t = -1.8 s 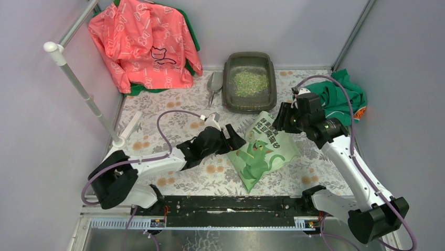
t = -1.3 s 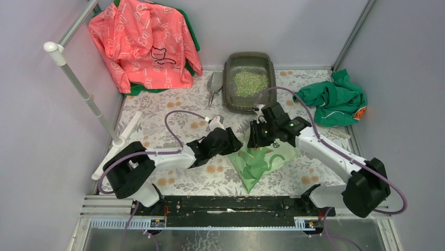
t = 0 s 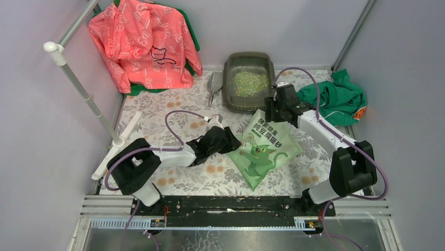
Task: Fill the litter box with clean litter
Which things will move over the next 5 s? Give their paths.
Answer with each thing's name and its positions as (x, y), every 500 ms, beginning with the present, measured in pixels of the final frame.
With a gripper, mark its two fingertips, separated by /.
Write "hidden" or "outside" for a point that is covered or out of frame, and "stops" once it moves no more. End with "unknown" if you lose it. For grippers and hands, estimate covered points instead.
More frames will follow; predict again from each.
green cat litter bag: (264, 149) (262, 149) (262, 149) (263, 153) (265, 156) (266, 158) (271, 153) (280, 133) (264, 135) (250, 145) (253, 146)
robot's left gripper: (233, 145)/(240, 143) (230, 143)/(237, 141) (228, 141)/(234, 140) (231, 138)/(237, 137) (236, 137)/(242, 136) (239, 136)/(245, 136) (238, 137)/(247, 136) (222, 140)/(232, 138) (218, 144)/(228, 143) (210, 145)/(221, 144) (213, 138)/(225, 143)
robot's right gripper: (265, 118)/(276, 117) (265, 117)/(276, 116) (259, 119)/(262, 119) (267, 125)/(267, 125) (276, 128)/(276, 128) (284, 132)/(284, 132) (285, 128)/(285, 128) (284, 97)/(284, 97) (241, 112)/(241, 112) (224, 127)/(224, 127) (234, 130)/(234, 130)

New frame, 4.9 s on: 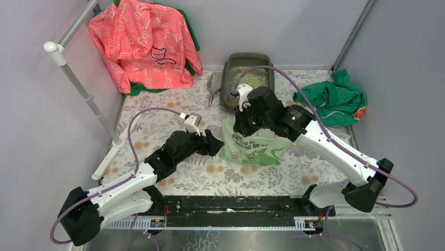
green cat litter bag: (253, 146) (253, 147) (252, 148) (254, 147) (238, 145) (235, 140) (233, 138) stops
robot's left gripper: (212, 140)/(224, 143) (221, 137)/(231, 147) (225, 136)/(232, 144) (228, 142)/(228, 142) (214, 139)/(214, 139) (208, 134)/(208, 134) (209, 134)/(209, 134) (206, 132)/(206, 132) (207, 131)/(207, 131) (208, 132)/(208, 132) (209, 129)/(212, 130)
robot's right gripper: (234, 128)/(234, 128) (234, 132)/(234, 132) (233, 133)/(233, 133) (239, 124)/(252, 115) (259, 129)/(275, 121) (269, 127)/(286, 122) (257, 135)/(271, 128) (263, 138)/(277, 136) (253, 143)/(263, 138) (248, 135)/(258, 129) (245, 131)/(246, 130)

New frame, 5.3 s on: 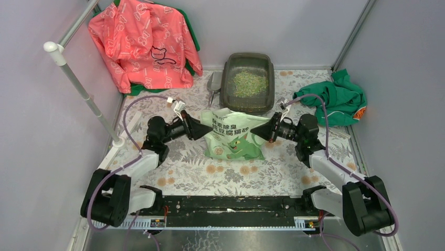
green cat litter bag: (235, 135) (236, 136) (238, 138) (238, 139) (237, 139) (233, 128) (233, 132) (232, 138) (230, 151) (231, 156) (233, 162)
robot's left gripper: (210, 124)/(213, 127) (212, 127)/(212, 128) (212, 124)/(212, 124) (217, 131)/(218, 131) (219, 136)/(219, 136) (210, 117)/(210, 117) (207, 122)/(207, 122) (208, 134)/(208, 134) (206, 151)/(206, 151) (208, 158)/(208, 158) (208, 165)/(209, 165)
robot's right gripper: (251, 130)/(251, 130) (251, 131)/(251, 131) (254, 130)/(254, 130) (255, 131)/(255, 131) (255, 132)/(255, 132) (252, 124)/(252, 124) (251, 130)/(251, 130) (251, 142)/(251, 142) (250, 156)/(250, 156) (252, 161)/(252, 161) (253, 168)/(253, 168)

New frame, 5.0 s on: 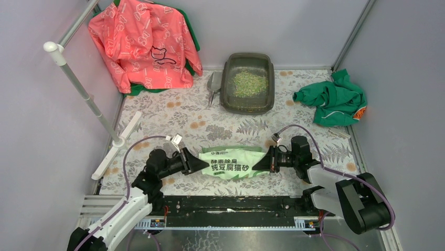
robot's left gripper: (208, 166)/(210, 165) (213, 170)/(213, 170) (213, 173)/(213, 173) (219, 186)/(219, 186) (216, 184)/(216, 184) (218, 183)/(218, 183) (218, 184)/(218, 184) (219, 183)/(219, 183) (217, 183)/(217, 183) (212, 181)/(214, 180) (213, 173)/(214, 173)
robot's right gripper: (253, 168)/(253, 168) (253, 170)/(253, 170) (254, 169)/(254, 169) (256, 169)/(257, 169) (257, 169)/(262, 171) (261, 171)/(261, 171) (264, 161)/(272, 164) (262, 158)/(266, 159) (256, 168)/(260, 168) stops

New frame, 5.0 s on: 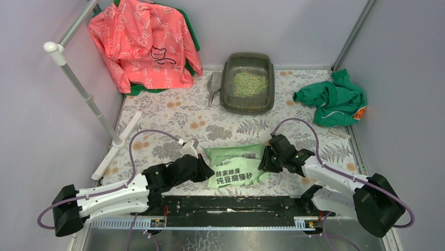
green cat litter bag: (237, 166) (238, 165) (238, 166) (237, 168) (237, 167) (236, 167) (236, 166) (236, 160) (235, 146) stops
robot's left gripper: (213, 173)/(214, 173) (215, 171)/(215, 171) (215, 176)/(215, 176) (207, 176)/(207, 176) (204, 168)/(205, 168) (222, 176)/(222, 176) (210, 177)/(210, 177) (212, 166)/(212, 166) (215, 147)/(215, 147) (219, 144)/(219, 144) (220, 146)/(220, 146)
robot's right gripper: (259, 168)/(263, 169) (264, 167)/(269, 168) (263, 169)/(269, 169) (249, 174)/(255, 173) (247, 171)/(256, 170) (246, 171)/(256, 170) (246, 170)/(255, 170) (245, 166)/(255, 166) (244, 149)/(254, 150) (257, 148)/(264, 148) (263, 160)/(267, 160)

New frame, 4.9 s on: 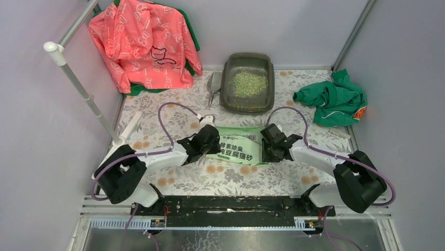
robot's left gripper: (220, 146)/(220, 146) (220, 158)/(220, 158) (213, 159)/(213, 159) (211, 162)/(211, 162) (218, 149)/(218, 149) (218, 160)/(218, 160) (216, 156)/(216, 156) (211, 156)/(211, 156) (210, 159)/(210, 159) (210, 159)/(210, 159) (233, 159)/(233, 159)
robot's right gripper: (263, 160)/(267, 160) (259, 163)/(265, 162) (255, 158)/(262, 158) (258, 162)/(264, 162) (245, 155)/(249, 154) (240, 163)/(244, 162) (239, 162)/(243, 161) (232, 163)/(237, 162) (233, 165)/(237, 164) (240, 166)/(245, 165) (239, 166)/(244, 165)

